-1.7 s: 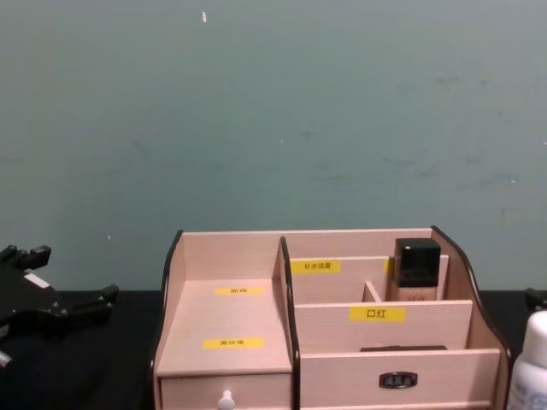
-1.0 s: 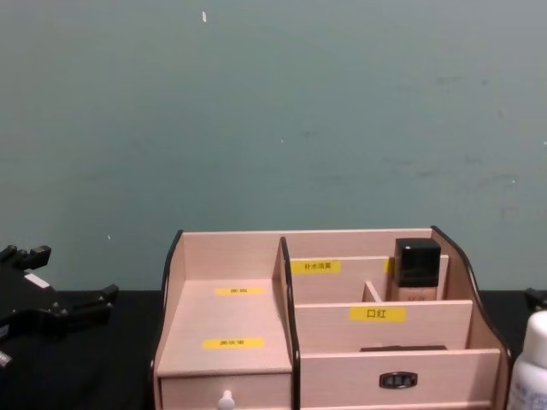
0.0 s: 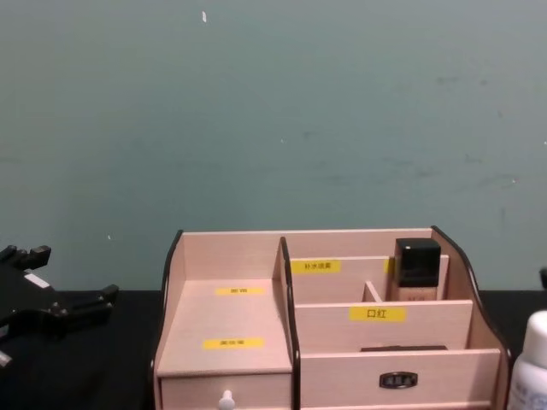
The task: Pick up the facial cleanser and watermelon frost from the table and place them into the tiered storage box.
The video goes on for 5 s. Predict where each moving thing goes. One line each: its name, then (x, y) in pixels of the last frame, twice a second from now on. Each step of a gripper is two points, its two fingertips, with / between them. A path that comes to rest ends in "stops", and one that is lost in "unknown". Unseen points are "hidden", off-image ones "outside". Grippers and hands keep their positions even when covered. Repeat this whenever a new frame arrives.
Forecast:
white spray bottle: (530, 400) (530, 400) (530, 400) (530, 400) (530, 400) (530, 400) (530, 400) (530, 400) (529, 401) (528, 401) (518, 368)
robot's right gripper: outside outside outside outside outside outside outside outside (504, 407)/(545, 370) (509, 402)/(541, 373) (507, 389)/(539, 362)

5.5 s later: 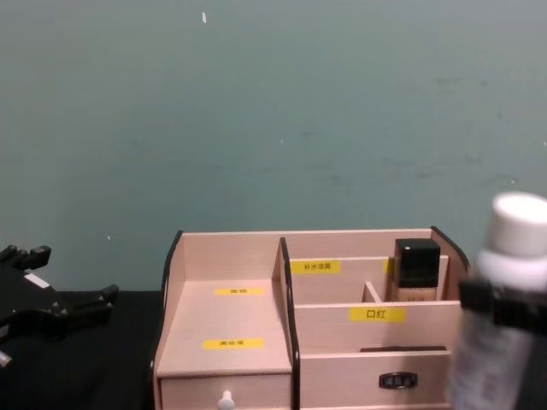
white spray bottle: (501, 313) (422, 250) (372, 211) (364, 210) (353, 213) (348, 221) (347, 244) (349, 264) (347, 271) (341, 273) (341, 273)
robot's right gripper: (473, 302)/(506, 274) (380, 202)/(416, 180) (342, 199)/(378, 178) (337, 193)/(371, 174) (325, 195)/(359, 177) (322, 207)/(355, 189) (320, 231)/(353, 214) (326, 257)/(358, 241) (326, 258)/(358, 242) (317, 262)/(368, 236) (337, 225)/(391, 197)

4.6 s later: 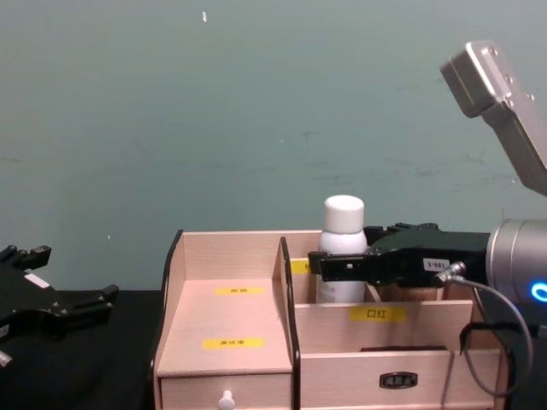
robot's right gripper: (316, 262)/(369, 236) (345, 216)/(399, 187) (378, 259)/(443, 221) outside/(487, 348) outside outside outside outside outside outside outside

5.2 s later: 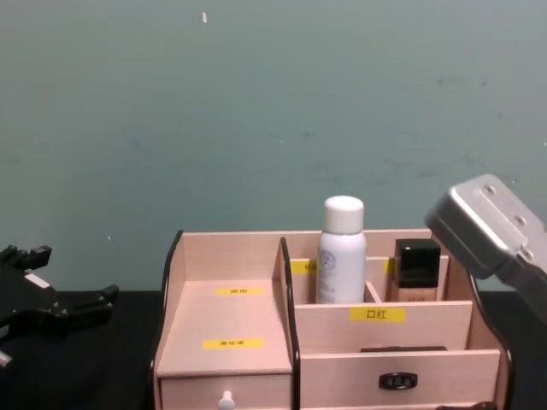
clear jar with blue lid: hidden hidden hidden hidden (359, 408) (330, 391) (289, 353) (255, 318) (237, 298) (234, 296) (233, 300)
robot's right gripper: outside outside outside outside outside/(391, 401) (312, 390)/(365, 350) (262, 343)/(318, 308) (224, 302)/(278, 272) (210, 282)/(262, 255) (210, 281)/(261, 256) (208, 291)/(259, 266)

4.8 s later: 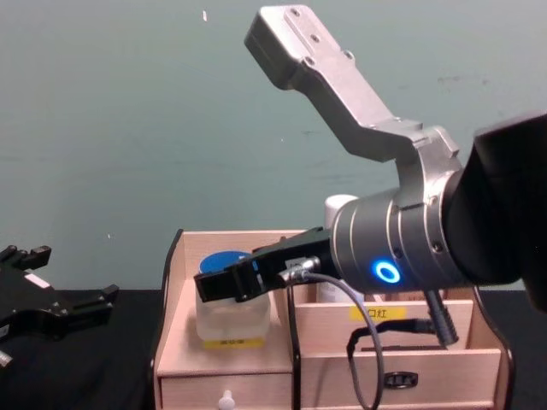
clear jar with blue lid: (232, 297) (234, 305) (233, 309) stops
robot's right gripper: (207, 283)/(258, 258) (208, 296)/(259, 271) (203, 298)/(268, 266) (206, 242)/(280, 211) (310, 165)/(390, 138) (478, 181)/outside (503, 278)/outside (498, 320)/outside (499, 315)/outside (504, 292)/outside (527, 295)/outside

